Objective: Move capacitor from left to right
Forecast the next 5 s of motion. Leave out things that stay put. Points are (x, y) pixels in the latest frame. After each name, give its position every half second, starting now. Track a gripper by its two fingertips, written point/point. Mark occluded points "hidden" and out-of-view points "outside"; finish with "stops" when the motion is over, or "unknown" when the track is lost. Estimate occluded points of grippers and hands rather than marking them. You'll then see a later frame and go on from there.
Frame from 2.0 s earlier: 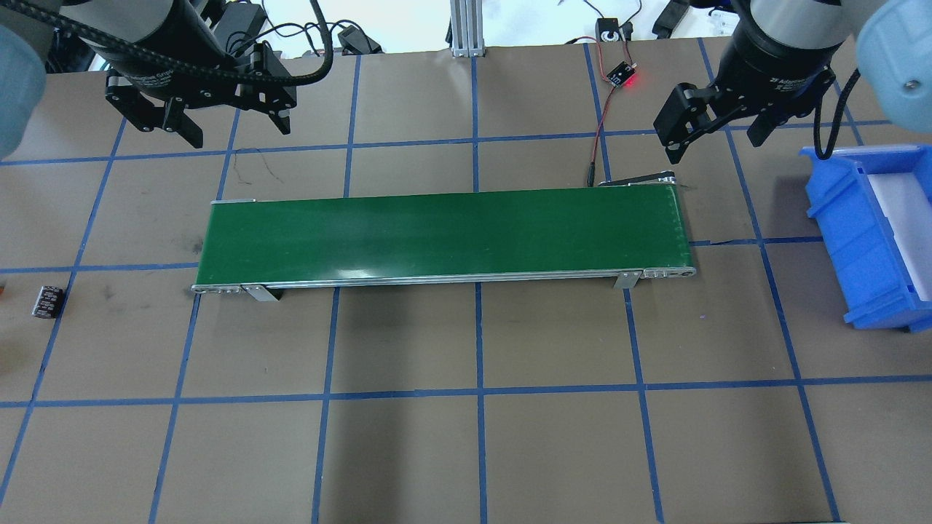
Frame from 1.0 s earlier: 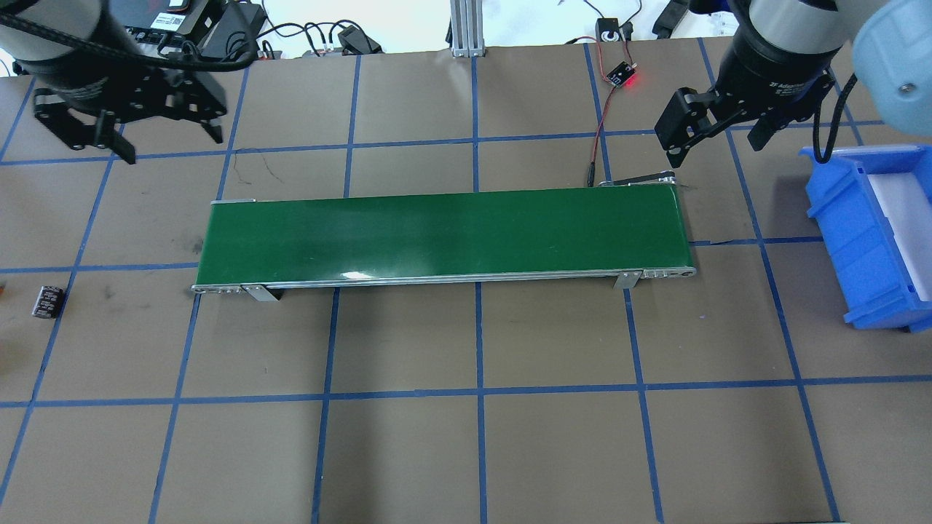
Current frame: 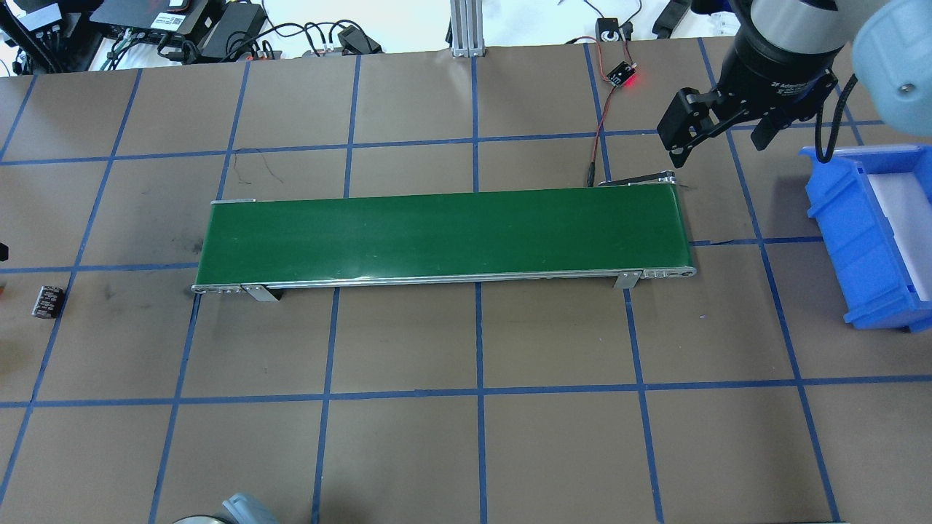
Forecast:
small black capacitor: (48, 301) (48, 301) (48, 301) (48, 301) (51, 304) (46, 300) (27, 281) (107, 238) (191, 218) (224, 218) (240, 226)
robot's left gripper: outside/(4, 256) outside/(27, 269) outside/(33, 289) (9, 309)/(53, 310) (25, 317)/(56, 317) (36, 313)/(52, 313) (10, 298)/(27, 297) (102, 246)/(121, 245) (186, 233)/(205, 232) (223, 230)/(241, 229) (231, 236)/(248, 235)
robot's right gripper: (676, 160)/(751, 145) (676, 160)/(751, 145) (676, 160)/(751, 145) (675, 163)/(750, 148) (675, 164)/(750, 150) (675, 165)/(750, 150) (642, 175)/(710, 166) (610, 187)/(670, 185) (600, 192)/(656, 193) (588, 201)/(642, 208) (585, 192)/(638, 199)

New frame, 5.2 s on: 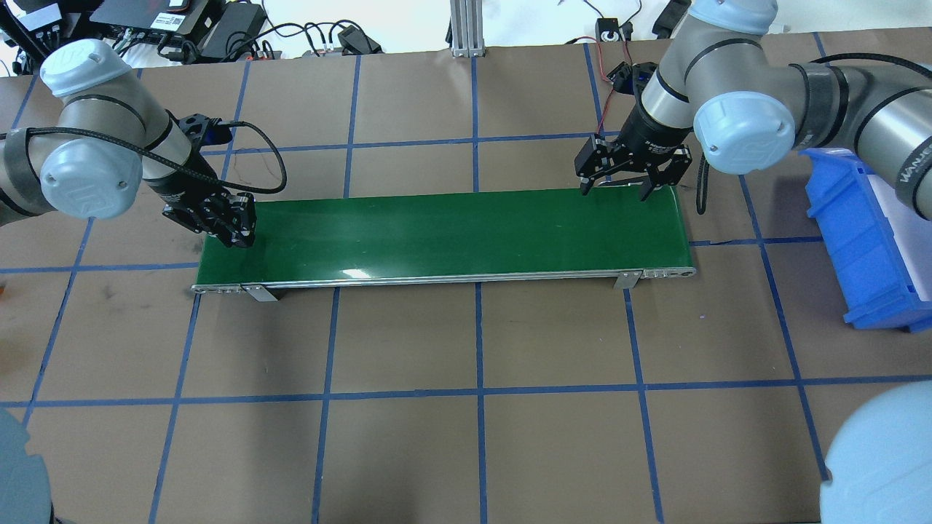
small black capacitor: (242, 230) (257, 242) (293, 240) (329, 239) (361, 237) (392, 236) (423, 234) (451, 234) (480, 232) (512, 231) (544, 229)
robot's left gripper: (234, 243)/(251, 242) (245, 252)/(264, 250) (266, 246)/(313, 230) (238, 237)/(301, 227) (203, 172)/(280, 160) (185, 116)/(265, 101) (169, 62)/(253, 46) (182, 84)/(263, 69) (184, 101)/(264, 90) stops
robot's right gripper: (584, 191)/(638, 197) (583, 189)/(635, 195) (582, 190)/(634, 197) (584, 196)/(636, 203) (583, 202)/(635, 207) (583, 207)/(634, 209) (583, 212)/(634, 216) stops

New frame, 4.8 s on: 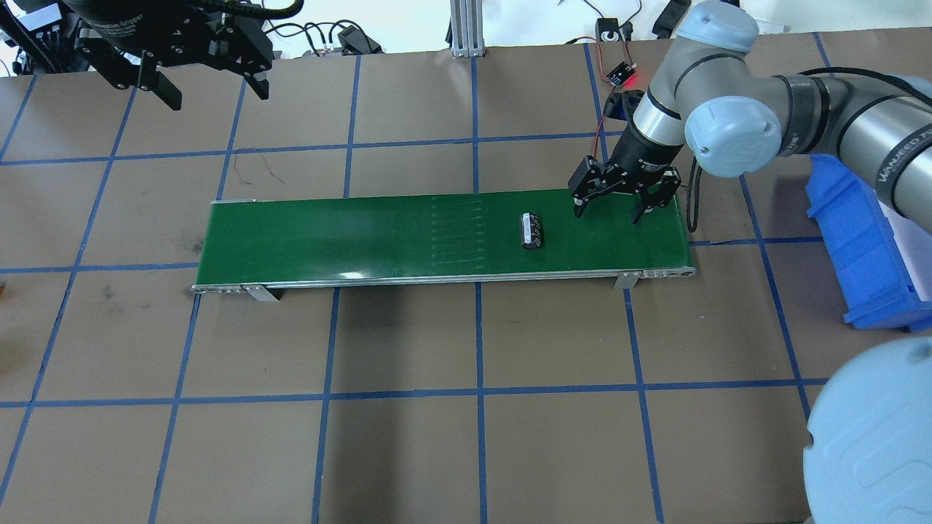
small black capacitor: (532, 230) (562, 229) (591, 228) (626, 225) (677, 212) (758, 193) (833, 195) (909, 198) (895, 214) (892, 217) (890, 220)
robot's right gripper: (578, 214)/(629, 220) (578, 215)/(629, 221) (580, 226)/(632, 233) (611, 235)/(631, 236) (658, 221)/(676, 220) (778, 199)/(798, 196) outside (926, 205)/outside (891, 224)/(908, 223) (892, 228)/(911, 225) outside

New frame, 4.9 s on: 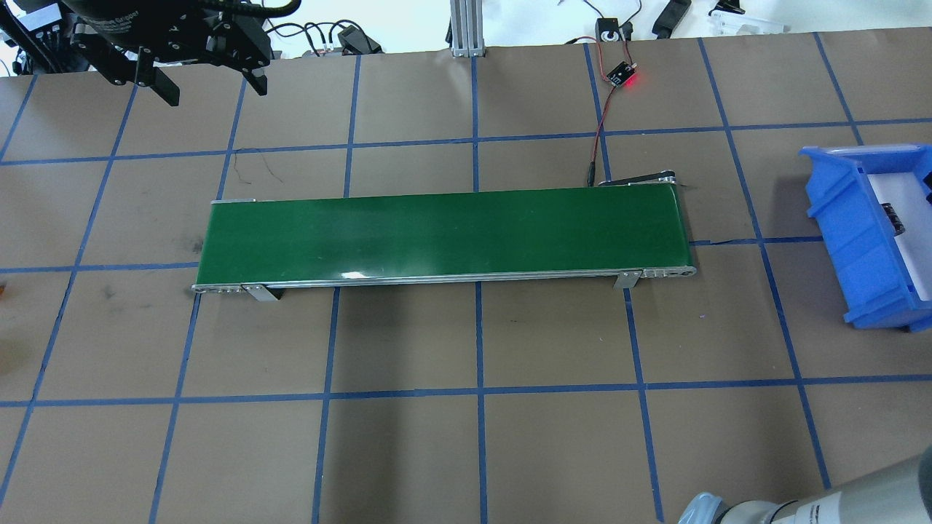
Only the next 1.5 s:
robot's right gripper: outside (906, 186)/outside (768, 186)/(847, 176) (649, 208)/(726, 192)

